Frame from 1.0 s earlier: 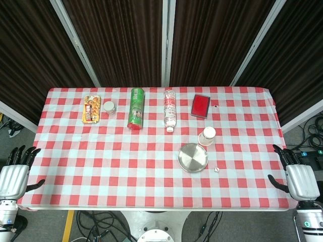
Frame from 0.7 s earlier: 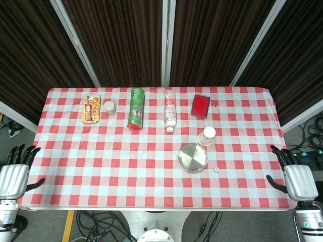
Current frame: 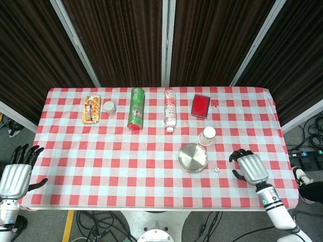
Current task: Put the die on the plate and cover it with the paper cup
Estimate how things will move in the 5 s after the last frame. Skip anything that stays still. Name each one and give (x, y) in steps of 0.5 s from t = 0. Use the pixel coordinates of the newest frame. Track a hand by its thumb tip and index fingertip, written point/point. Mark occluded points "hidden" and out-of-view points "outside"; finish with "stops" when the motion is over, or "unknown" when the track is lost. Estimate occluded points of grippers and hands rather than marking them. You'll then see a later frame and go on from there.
small white die: (217, 170) (216, 170) (216, 169) (208, 162) (192, 159) (184, 160) (184, 160) (184, 160) (184, 160) hidden hidden
white paper cup: (207, 136) (207, 136) (207, 136) (207, 136) (207, 136) (207, 136) (207, 136) (206, 136) (203, 139) (195, 150) (189, 156)
right robot hand: (233, 171)/(230, 161) (223, 172)/(220, 164) (218, 171)/(214, 165) (210, 166)/(207, 161) (195, 161)/(190, 153) (199, 156)/(189, 137) (223, 140)/(218, 117) (215, 142)/(211, 120) (207, 143)/(204, 128) (200, 155)/(196, 140) (194, 161)/(188, 146)

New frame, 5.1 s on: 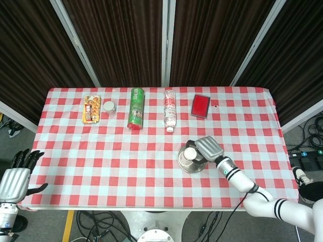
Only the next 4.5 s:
white paper cup: (188, 156) (192, 158) (194, 158) (195, 156) (195, 155) (194, 159) (193, 158) (194, 156) (195, 151) (201, 141)
right robot hand: (193, 161)/(187, 147) (197, 162)/(191, 149) (199, 163)/(192, 149) (200, 160)/(194, 147) (200, 159)/(194, 146) (199, 164)/(192, 150) (198, 163)/(192, 149) (199, 160)/(193, 146) (201, 155)/(195, 141) (206, 145)/(202, 129)

